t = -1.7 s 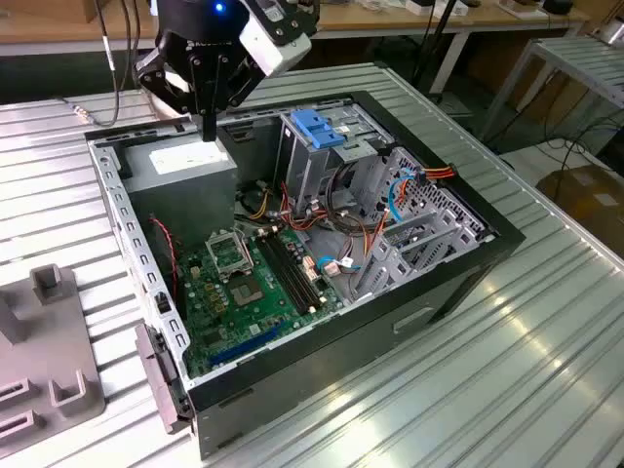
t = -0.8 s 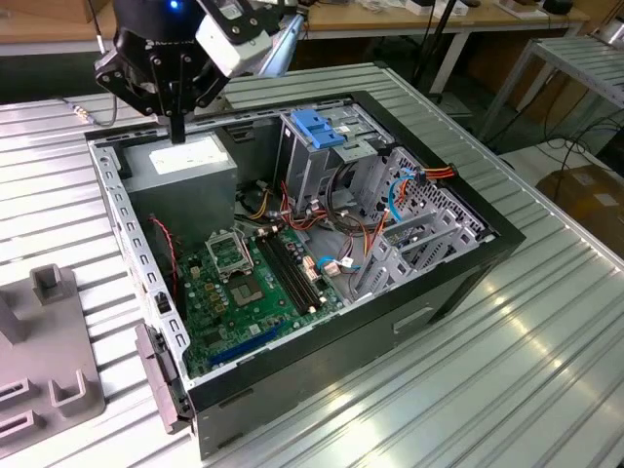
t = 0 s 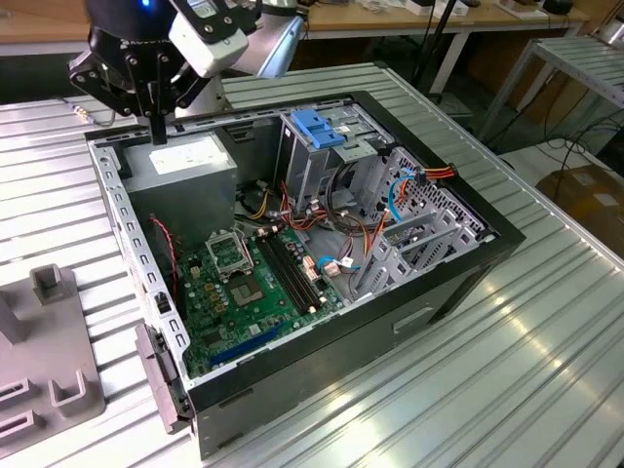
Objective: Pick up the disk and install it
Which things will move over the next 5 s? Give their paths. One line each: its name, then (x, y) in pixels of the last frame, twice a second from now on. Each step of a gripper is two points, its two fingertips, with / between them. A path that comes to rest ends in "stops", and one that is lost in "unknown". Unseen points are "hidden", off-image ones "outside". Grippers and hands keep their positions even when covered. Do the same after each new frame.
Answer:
gripper: (161, 143)/(161, 143) (143, 145)/(143, 145) (130, 146)/(130, 146) (116, 148)/(116, 148) (97, 150)/(97, 150) (73, 152)/(73, 152) (54, 152)/(54, 152) (29, 154)/(29, 154) (5, 156)/(5, 157) outside outside

